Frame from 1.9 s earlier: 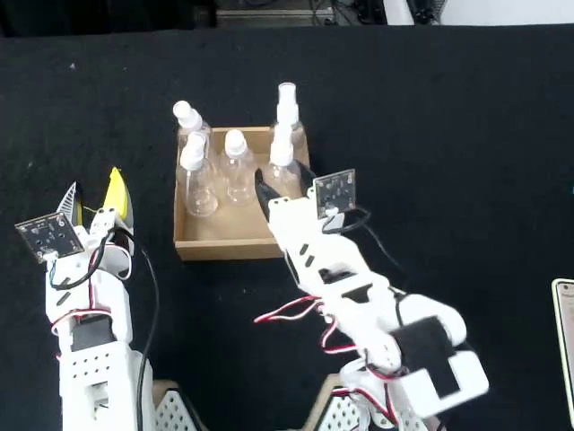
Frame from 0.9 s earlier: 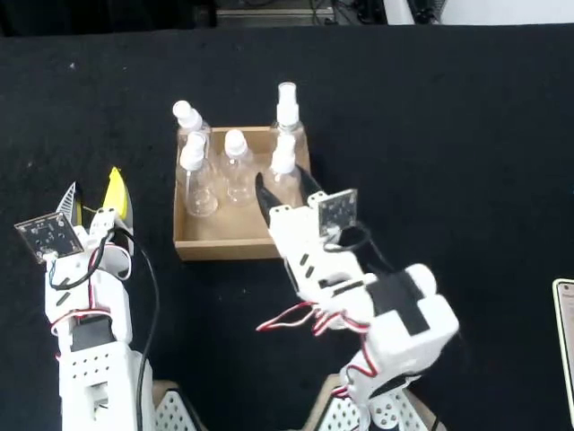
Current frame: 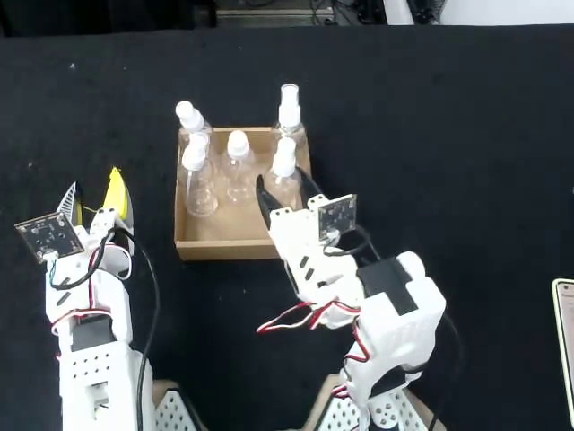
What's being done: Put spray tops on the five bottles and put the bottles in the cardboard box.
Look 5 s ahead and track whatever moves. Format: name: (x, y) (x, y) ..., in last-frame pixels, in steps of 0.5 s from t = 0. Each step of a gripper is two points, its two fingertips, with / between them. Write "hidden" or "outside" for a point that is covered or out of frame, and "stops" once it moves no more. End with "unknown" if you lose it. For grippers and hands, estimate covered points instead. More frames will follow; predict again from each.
left gripper: (76, 181)/(115, 167) (76, 181)/(115, 167) (76, 181)/(115, 167) (76, 181)/(115, 167) (76, 181)/(115, 167) (76, 181)/(115, 167) (79, 181)/(101, 173) (82, 181)/(89, 180) (91, 200)/(98, 198) (111, 197)/(118, 196) (113, 221)/(120, 220)
right gripper: (260, 175)/(297, 166) (264, 173)/(300, 160) (264, 173)/(300, 160) (265, 172)/(319, 157) (263, 171)/(317, 154) (270, 160)/(328, 140) (287, 152)/(350, 132) (343, 137)/(362, 131) (355, 189)/(364, 191) (347, 244)/(356, 244) (352, 259)/(361, 259)

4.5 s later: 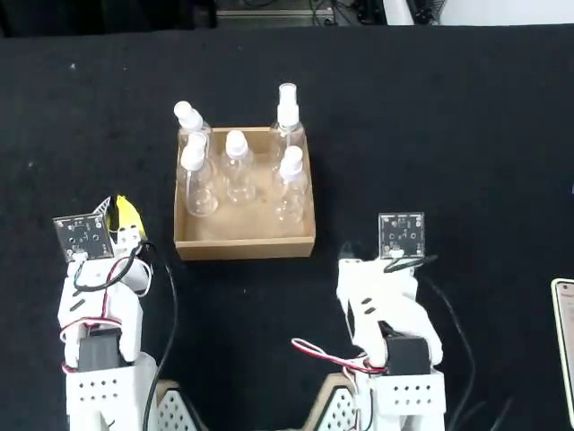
left gripper: (111, 197)/(118, 196) (113, 221)/(120, 220) (115, 245)/(121, 244) (117, 269)/(123, 268) stops
right gripper: (347, 244)/(356, 244) (352, 259)/(361, 259) (357, 274)/(366, 274) (362, 289)/(370, 289) (362, 289)/(370, 289) (362, 289)/(370, 289) (362, 289)/(370, 289) (359, 290)/(367, 290) (347, 293)/(355, 291) (356, 291)/(364, 290) (356, 291)/(364, 290)

